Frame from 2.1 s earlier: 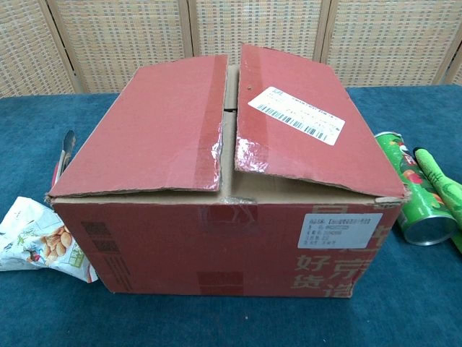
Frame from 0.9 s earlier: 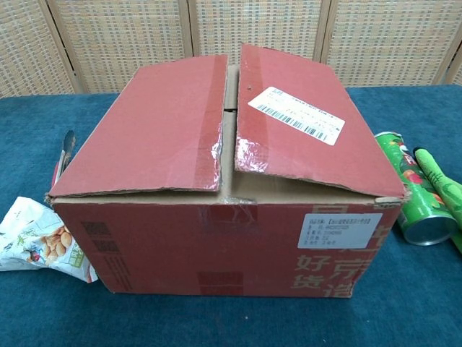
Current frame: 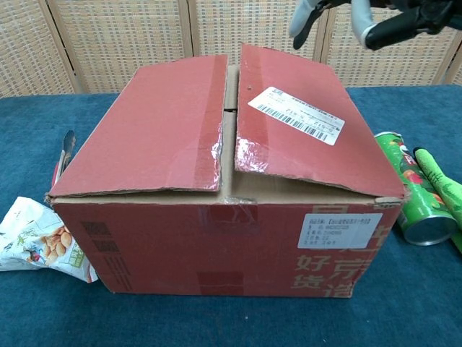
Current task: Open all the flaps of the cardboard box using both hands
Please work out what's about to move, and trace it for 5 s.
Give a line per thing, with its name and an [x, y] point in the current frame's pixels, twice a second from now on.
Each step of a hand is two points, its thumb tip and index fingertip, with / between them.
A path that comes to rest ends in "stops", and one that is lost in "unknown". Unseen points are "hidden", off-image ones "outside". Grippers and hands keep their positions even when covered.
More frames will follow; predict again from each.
right robot hand: [359, 0]/[292, 35] [292, 23]/[238, 63] [265, 38]/[217, 76] [263, 47]/[219, 84] [274, 26]/[230, 67] [291, 1]/[244, 38] [310, 0]/[263, 1] outside outside outside outside

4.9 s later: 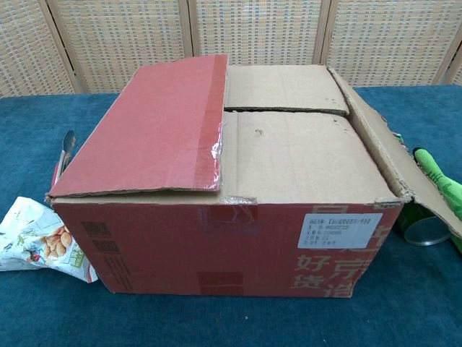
left robot hand: outside [0, 105]/[28, 60] [54, 103]/[109, 54] [133, 105]/[192, 62] [205, 122]/[245, 95] [232, 122]/[251, 112] [234, 110]/[240, 109] [233, 110]/[232, 109] [232, 109]/[224, 104] [222, 87]/[214, 80] [195, 38]/[175, 33]

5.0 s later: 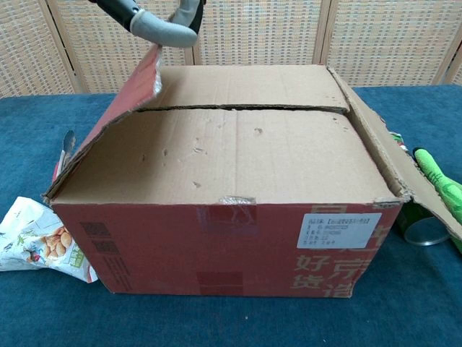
left robot hand: [195, 38]/[175, 33] [134, 0]/[114, 12] outside outside outside [43, 45]/[72, 8] [89, 96]/[127, 27] [136, 113]/[172, 45] [151, 114]/[183, 44] [158, 83]/[178, 9] [153, 35]/[167, 0]

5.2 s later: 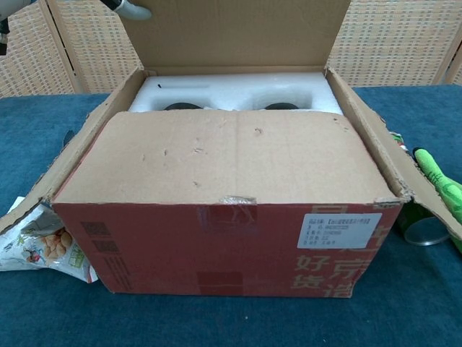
left robot hand: [150, 14]/[162, 0] [149, 11]/[159, 0] [159, 24]/[166, 0] [163, 40]/[165, 25] [160, 57]/[156, 67] [161, 84]/[153, 100] [160, 102]/[154, 114] [156, 75]/[153, 97] [146, 30]/[149, 59] [134, 0]/[144, 22] outside

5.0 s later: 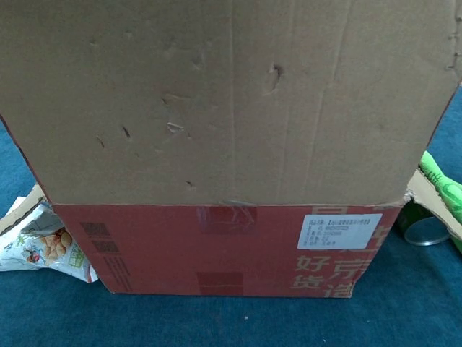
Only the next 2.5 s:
left robot hand: outside [14, 137]/[84, 148] [7, 135]/[77, 134] [2, 121]/[68, 103] [3, 84]/[43, 57] [0, 58]/[12, 27]

